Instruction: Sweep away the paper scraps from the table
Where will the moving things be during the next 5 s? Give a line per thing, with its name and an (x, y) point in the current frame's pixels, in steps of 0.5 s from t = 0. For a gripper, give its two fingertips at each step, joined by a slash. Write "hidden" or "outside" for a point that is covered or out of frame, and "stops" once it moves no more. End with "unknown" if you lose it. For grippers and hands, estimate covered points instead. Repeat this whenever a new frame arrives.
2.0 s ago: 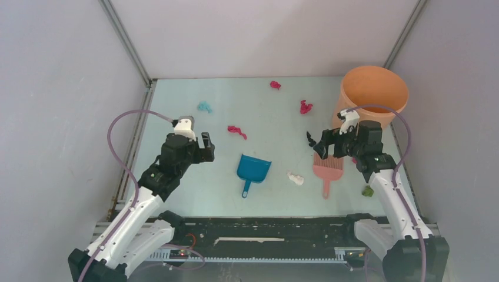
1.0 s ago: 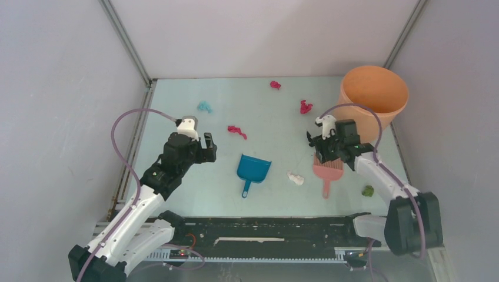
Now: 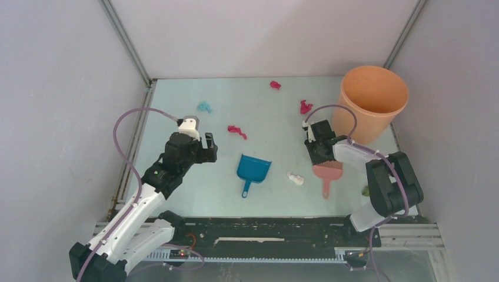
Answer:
pink hand brush: (327, 171) (323, 167) (298, 154) (289, 157) (289, 157) (289, 157) (289, 157) (290, 158) (291, 157) (287, 160) (285, 160)
robot's left gripper: (195, 146)/(216, 147) (197, 147)/(217, 148) (225, 143)/(242, 148) (265, 158)/(284, 168) (244, 168)/(264, 173) (231, 169)/(249, 171) (227, 168)/(246, 170) (228, 169)/(247, 171) (247, 165)/(269, 167) (271, 154)/(291, 150) (273, 159)/(287, 153)
robot's right gripper: (313, 161)/(317, 159) (315, 158)/(315, 158) (319, 145)/(319, 145) (310, 151)/(316, 148) (296, 162)/(301, 156) (278, 150)/(283, 142) (275, 165)/(279, 159) (276, 162)/(276, 162) (281, 146)/(281, 146) stops

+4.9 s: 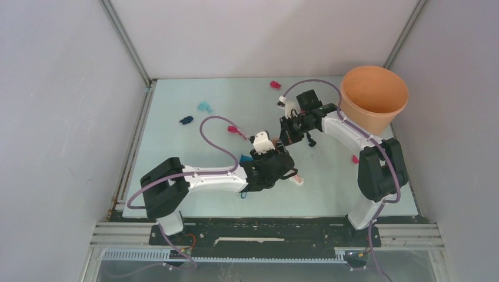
pink hand brush: (285, 160) (282, 160) (271, 159) (260, 146) (256, 139) (266, 145) (280, 161) (277, 193) (276, 203) (271, 205) (267, 204)
robot's left gripper: (271, 157)/(287, 152) (279, 158)/(282, 157) (266, 159)/(267, 159) (246, 151)/(246, 151) (252, 148)/(252, 147) (254, 151)/(257, 148) (243, 154)/(256, 161) (262, 172)/(271, 190) (276, 184)/(279, 195) (274, 193)/(274, 193) (262, 192)/(262, 192)
robot's right gripper: (278, 146)/(278, 146) (278, 150)/(278, 150) (298, 134)/(308, 132) (290, 161)/(294, 158) (279, 167)/(280, 166) (283, 168)/(283, 168) (310, 180)/(310, 180) (310, 203)/(310, 203) (307, 205)/(307, 205) (304, 204)/(304, 203) (297, 197)/(296, 185)

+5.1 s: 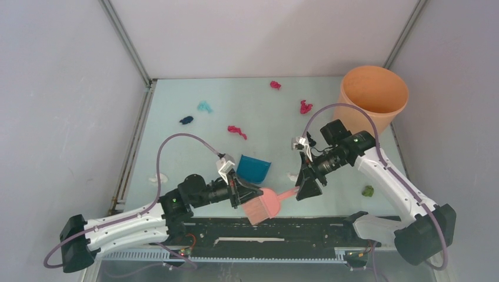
pink hand brush: (267, 204) (269, 202) (270, 201) (274, 192) (283, 179) (291, 165) (296, 160) (298, 158) (302, 158) (338, 156) (382, 165)
blue dustpan: (253, 172) (253, 172) (253, 172) (253, 172) (253, 172) (253, 172) (253, 172) (253, 172) (255, 173) (269, 173) (282, 190)
robot's left gripper: (262, 190)/(262, 190) (263, 185)/(263, 185) (264, 185)/(264, 185) (265, 184)/(265, 184) (264, 182)/(267, 186) (238, 174)/(251, 178) (235, 188)/(249, 194) (238, 189)/(249, 195) (244, 191)/(248, 192) (251, 187)/(254, 189) (261, 204)/(263, 207)
robot's right gripper: (297, 198)/(296, 187) (295, 194)/(294, 187) (295, 189)/(294, 183) (295, 187)/(294, 183) (296, 183)/(296, 183) (311, 158)/(311, 158) (315, 154)/(315, 154) (316, 154)/(316, 154) (318, 155)/(318, 155) (346, 151)/(346, 151) (389, 163)/(389, 163)

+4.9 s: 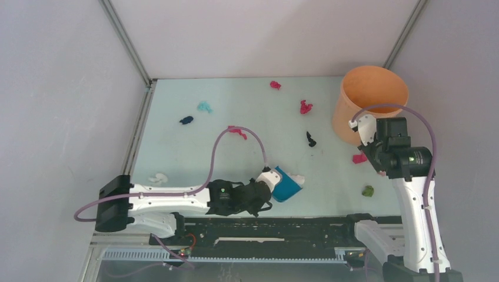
pink hand brush: (380, 162) (387, 175) (342, 178) (316, 178) (308, 189) (296, 209) (287, 199) (284, 185) (291, 179) (290, 200) (291, 209)
blue dustpan: (282, 185) (282, 206) (290, 208) (295, 209) stops
green paper scrap: (367, 191) (367, 191) (337, 196) (318, 199) stops
robot's left gripper: (260, 201)/(262, 203) (260, 213)/(262, 216) (265, 215)/(266, 218) (271, 214)/(273, 218) (268, 190)/(279, 206) (289, 201)/(293, 210) (282, 200)/(282, 200) (276, 178)/(276, 178) (284, 176)/(285, 177) (262, 178)/(270, 191) (258, 193)/(263, 202)
robot's right gripper: (381, 160)/(381, 160) (390, 173)/(390, 173) (348, 170)/(348, 170) (332, 168)/(332, 168) (325, 180)/(325, 180) (308, 194)/(308, 194) (307, 187)/(309, 169) (301, 182)/(299, 170) (300, 178)/(300, 178) (297, 198)/(297, 198) (298, 203)/(298, 203)

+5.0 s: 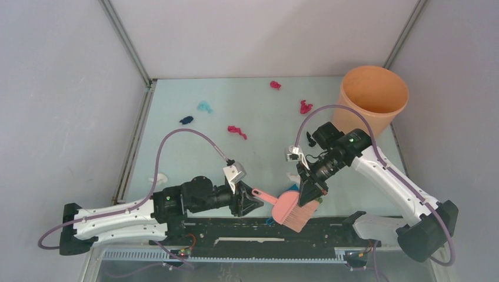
pink hand brush: (292, 209) (292, 210) (285, 207) (240, 179) (209, 163) (200, 161) (200, 161) (203, 159) (205, 157) (205, 156) (246, 150)
blue dustpan: (294, 206) (294, 206) (294, 206) (293, 206) (289, 199) (282, 191) (271, 197) (269, 197) (269, 199) (270, 192) (317, 132)
green paper scrap: (316, 199) (316, 199) (316, 199) (316, 199) (314, 189) (312, 177) hidden hidden hidden hidden (312, 180)
white paper scrap: (296, 178) (296, 178) (296, 178) (296, 178) hidden hidden hidden (268, 167) stops
robot's left gripper: (258, 193)/(263, 202) (261, 192)/(265, 199) (265, 199)/(265, 199) (217, 172)/(217, 172) (182, 168)/(182, 168) (183, 168)/(183, 168) (181, 169)/(181, 169) (184, 167)/(184, 167) (188, 164)/(188, 164) (188, 164)/(188, 164) (226, 155)/(226, 155)
robot's right gripper: (298, 203)/(298, 203) (299, 204)/(299, 204) (300, 204)/(299, 201) (289, 188)/(294, 180) (279, 209)/(284, 200) (271, 205)/(271, 204) (279, 214)/(279, 201) (292, 214)/(295, 198) (290, 214)/(293, 203) (293, 204)/(293, 204) (329, 149)/(329, 149)

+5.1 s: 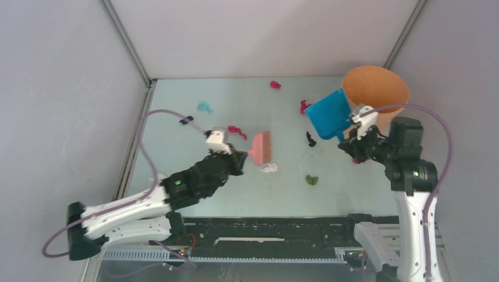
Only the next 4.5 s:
pink hand brush: (259, 149) (351, 157) (376, 166) (352, 173) (318, 165) (363, 161) (345, 166) (317, 157) (289, 148) (256, 150)
blue dustpan: (331, 117) (368, 108) (370, 107) (367, 109) (359, 114) (359, 115) (357, 117) (349, 131) (340, 145) (339, 175)
magenta paper scrap: (360, 157) hidden (360, 157) (360, 157) (359, 157) hidden (355, 155) (334, 150) (313, 145) (310, 144)
robot's left gripper: (246, 153)/(246, 153) (333, 154)/(333, 154) (357, 161)/(357, 161) (336, 168)/(336, 168) (299, 160)/(299, 160) (347, 154)/(347, 154) (325, 162)/(325, 162) (285, 162)/(285, 162) (278, 144)/(278, 144) (253, 131)/(253, 131)
robot's right gripper: (342, 142)/(342, 142) (370, 136)/(370, 136) (368, 135)/(368, 135) (367, 138)/(367, 138) (364, 140)/(364, 140) (363, 142)/(363, 142) (362, 144)/(362, 144) (356, 148)/(356, 148) (360, 166)/(360, 166) (364, 189)/(364, 189)

